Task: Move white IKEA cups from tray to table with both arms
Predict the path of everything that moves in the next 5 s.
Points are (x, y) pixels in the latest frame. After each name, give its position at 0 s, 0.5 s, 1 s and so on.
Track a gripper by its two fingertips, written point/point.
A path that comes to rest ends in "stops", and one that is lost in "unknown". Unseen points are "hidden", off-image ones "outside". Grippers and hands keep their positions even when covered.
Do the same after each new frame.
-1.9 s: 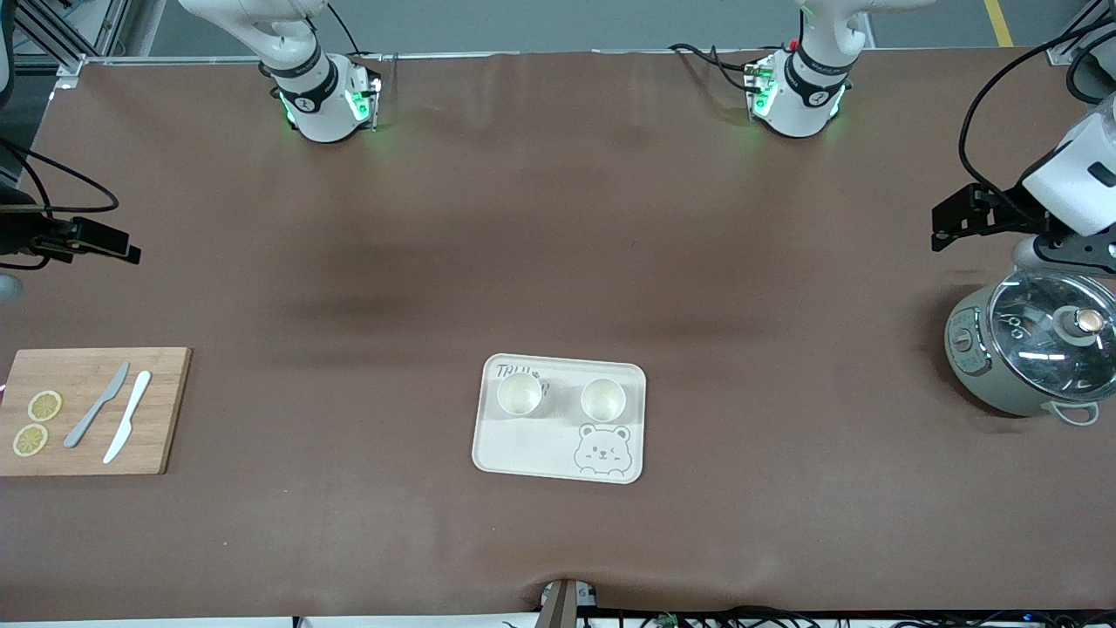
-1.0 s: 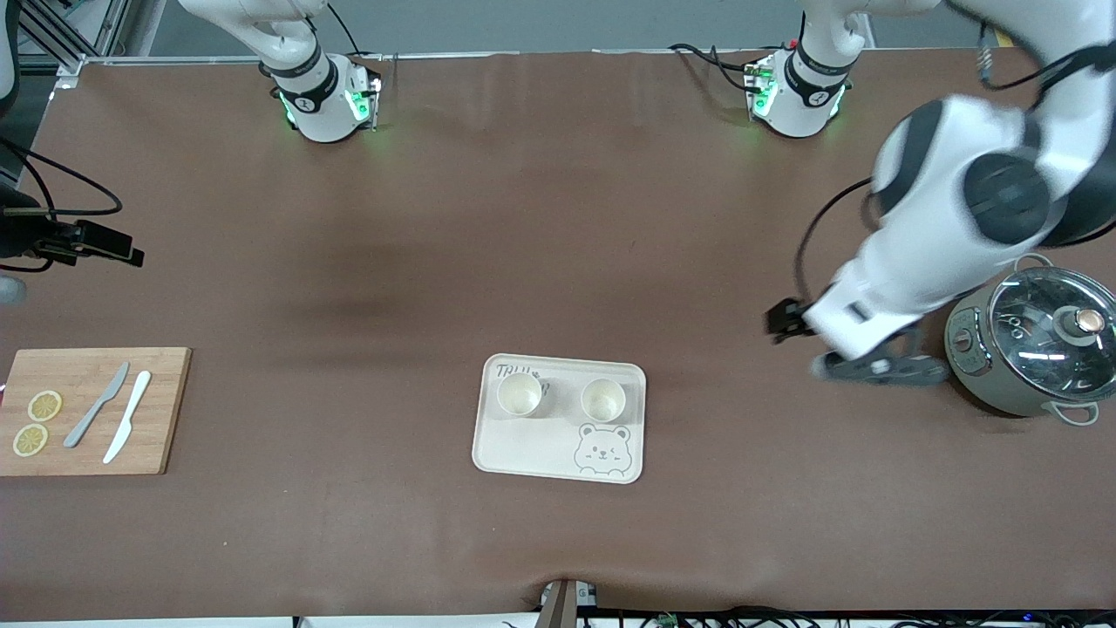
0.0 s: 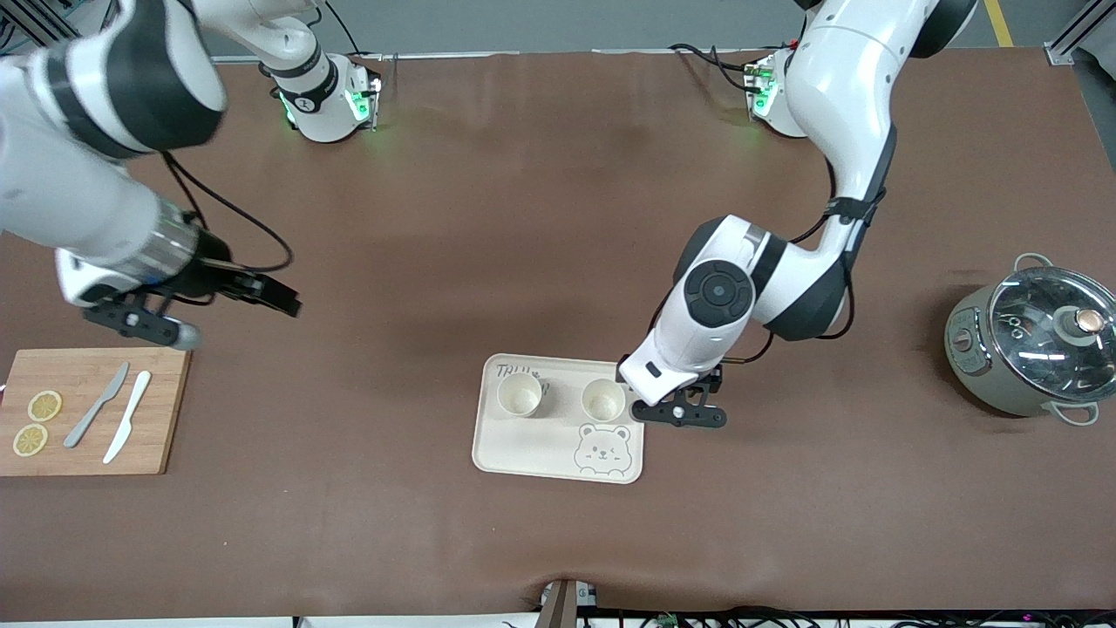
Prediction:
white cup: (603, 399) (603, 399) (603, 399) (603, 399) (603, 399) (603, 399) (603, 399) (603, 399) hidden hidden (774, 324)
robot's left gripper: (635, 384)/(689, 389) (628, 408)/(679, 410) (617, 415)/(667, 417) (612, 413)/(662, 415) (607, 407)/(656, 409) (603, 401)/(652, 403) (606, 400)/(640, 398) (621, 401)/(623, 401) (644, 395)/(646, 395) (722, 366)/(724, 366) (797, 334)/(800, 334)
robot's right gripper: (238, 293)/(292, 308) (343, 338)/(392, 358) (406, 365)/(451, 385) (437, 374)/(481, 391) (463, 374)/(507, 389) (476, 378)/(518, 392) (480, 379)/(522, 393) (480, 380)/(522, 394) (488, 384)/(517, 394) (502, 389)/(506, 391) (503, 390)/(505, 391)

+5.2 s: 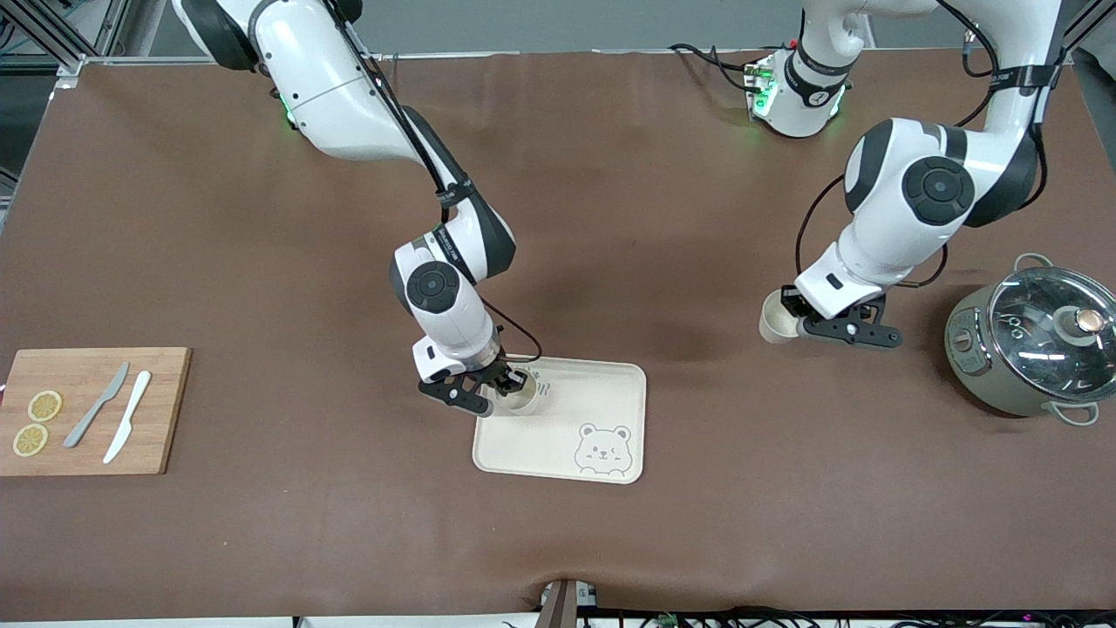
white cup: (514, 389) (488, 397) (403, 391) (320, 379) (262, 380) (278, 388) (288, 393) stops
robot's left gripper: (802, 323)/(805, 324) (790, 309)/(792, 310) (798, 320)/(800, 321) (804, 330)/(806, 331) (799, 331)/(808, 333) (786, 327)/(829, 337) (804, 306)/(855, 317) (833, 305)/(891, 317) (843, 306)/(909, 314) (837, 321)/(905, 330) (836, 268)/(913, 277)
robot's right gripper: (504, 391)/(505, 391) (479, 398)/(481, 398) (384, 387)/(386, 387) (302, 374)/(304, 374) (241, 384)/(243, 384) (263, 395)/(265, 394) (274, 401)/(276, 401) (279, 404)/(280, 403) (269, 406)/(290, 402) (252, 406)/(298, 399) (231, 408)/(279, 400)

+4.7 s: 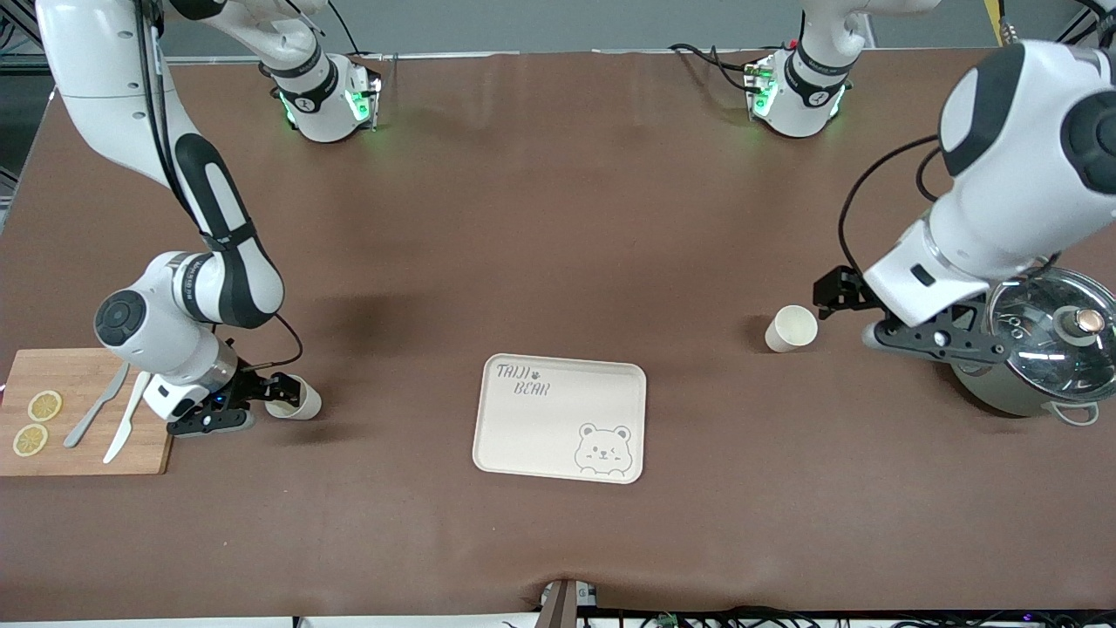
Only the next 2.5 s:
robot's left gripper: (823, 313)/(893, 324) (855, 242)/(934, 249) (888, 236)/(966, 240) (901, 233)/(979, 238) (889, 244)/(964, 250) (898, 239)/(975, 245)
robot's right gripper: (249, 410)/(295, 403) (207, 399)/(256, 392) (108, 331)/(168, 325) (2, 219)/(74, 214) (41, 248)/(106, 247) (48, 242)/(114, 242)

